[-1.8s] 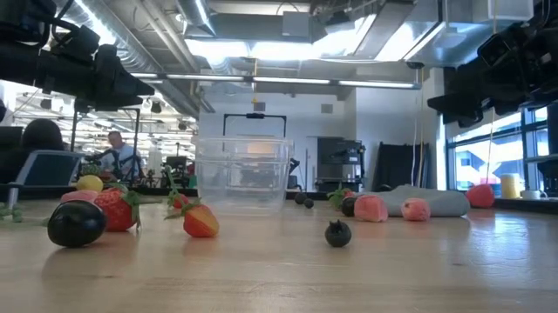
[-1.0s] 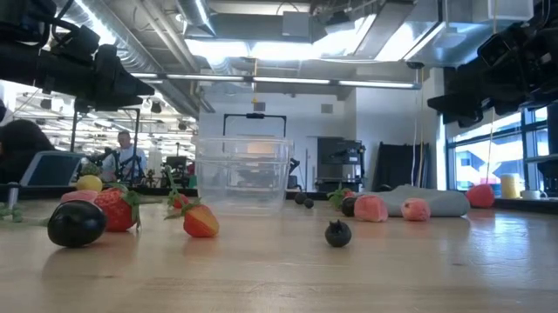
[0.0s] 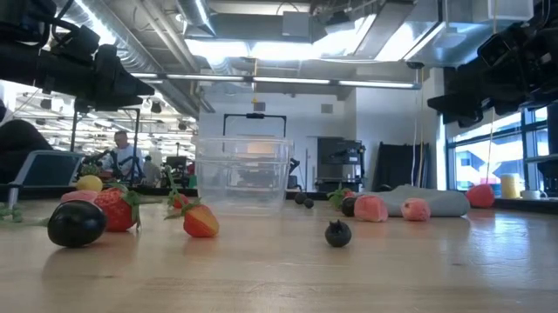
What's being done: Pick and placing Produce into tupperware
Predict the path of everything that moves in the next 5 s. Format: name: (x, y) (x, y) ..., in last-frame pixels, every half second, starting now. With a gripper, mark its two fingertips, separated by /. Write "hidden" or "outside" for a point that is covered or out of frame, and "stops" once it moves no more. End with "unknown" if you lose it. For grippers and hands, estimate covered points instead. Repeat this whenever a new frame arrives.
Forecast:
robot's right gripper: (448, 88)/(427, 104) (448, 88)/(427, 104) (448, 88)/(427, 104) (448, 88)/(427, 104) (448, 88)/(427, 104) (441, 48)/(424, 75) (426, 14)/(411, 40) (357, 38)/(349, 52) (329, 123)/(325, 128) (333, 174)/(328, 174) (346, 209)/(339, 206)

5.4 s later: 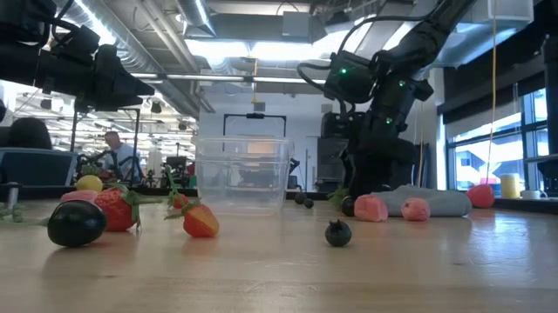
red strawberry: (344, 197) (314, 152) (280, 129) (264, 141) (245, 175) (234, 195) stops
small blueberry: (309, 203) (309, 203) (309, 203) (309, 203) (309, 203) (309, 203) (309, 203) (309, 203) (309, 203) (310, 200) (320, 183)
robot's right gripper: (345, 209)/(340, 207) (324, 176)/(324, 175) (264, 101)/(267, 105) (256, 139)/(259, 144) (257, 137)/(260, 142) (298, 129)/(301, 134) (305, 171)/(306, 172) (302, 177)/(304, 179) (306, 204)/(308, 204) (306, 210)/(308, 210) (316, 203)/(316, 204)

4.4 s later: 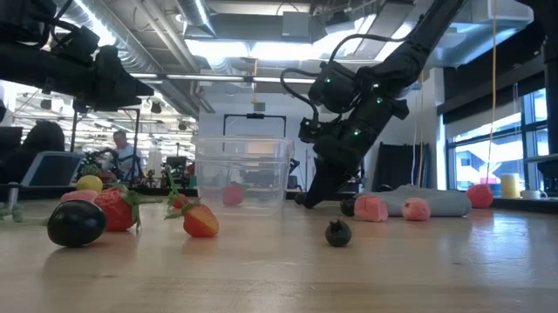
small blueberry: (309, 203) (318, 186) (296, 132) (266, 149) (260, 167) (254, 185) (248, 203) stops
robot's right gripper: (306, 210)/(308, 210) (310, 207)/(310, 207) (288, 133)/(289, 134) (263, 151)/(264, 152) (265, 174)/(266, 175) (247, 140)/(253, 146) (294, 125)/(299, 134) (329, 109)/(322, 120) (344, 163)/(332, 167) (348, 201)/(334, 200) (354, 222)/(339, 219)

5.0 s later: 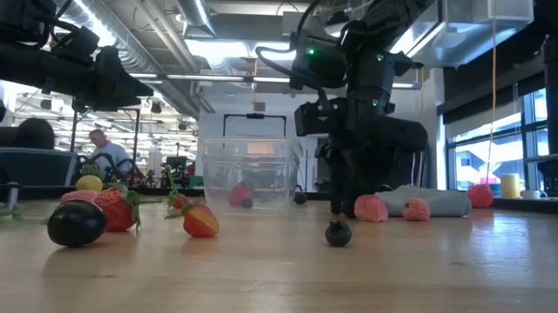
dark grape: (351, 206) (350, 206) (319, 184) (288, 163) (255, 166) (226, 199) stops
larger pink fruit piece: (371, 208) (371, 208) (371, 208) (371, 208) (371, 208) (371, 208) (371, 208) (371, 208) (368, 207) (329, 128) (275, 104)
robot's right gripper: (354, 222)/(339, 219) (355, 223)/(349, 220) (336, 172)/(332, 172) (260, 124)/(261, 127) (264, 153)/(267, 157) (317, 100)/(318, 111) (365, 141)/(349, 149) (382, 212)/(362, 211) (377, 226)/(368, 223) (348, 150)/(347, 150) (259, 100)/(262, 102)

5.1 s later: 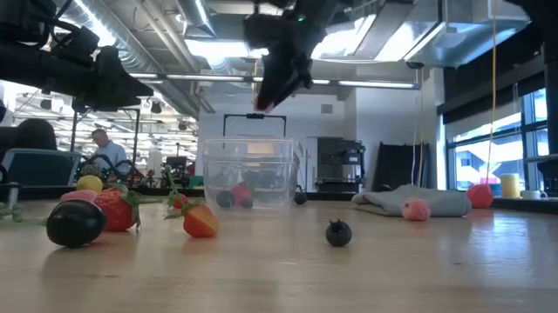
larger pink fruit piece: (264, 103) (263, 138) (261, 174) (260, 198) stops
smaller pink fruit piece: (416, 210) (416, 210) (416, 210) (416, 210) (416, 210) (418, 210) (406, 199) (337, 139) (267, 75) (256, 123) (257, 156)
robot's right gripper: (259, 109)/(262, 111) (260, 152)/(262, 153) (256, 149)/(263, 154) (299, 78)/(301, 93) (390, 145)/(367, 151) (436, 216)/(410, 212) (431, 227)/(415, 223) (324, 136)/(322, 136) (259, 73)/(262, 76) (248, 129)/(252, 131) (255, 165)/(259, 167)

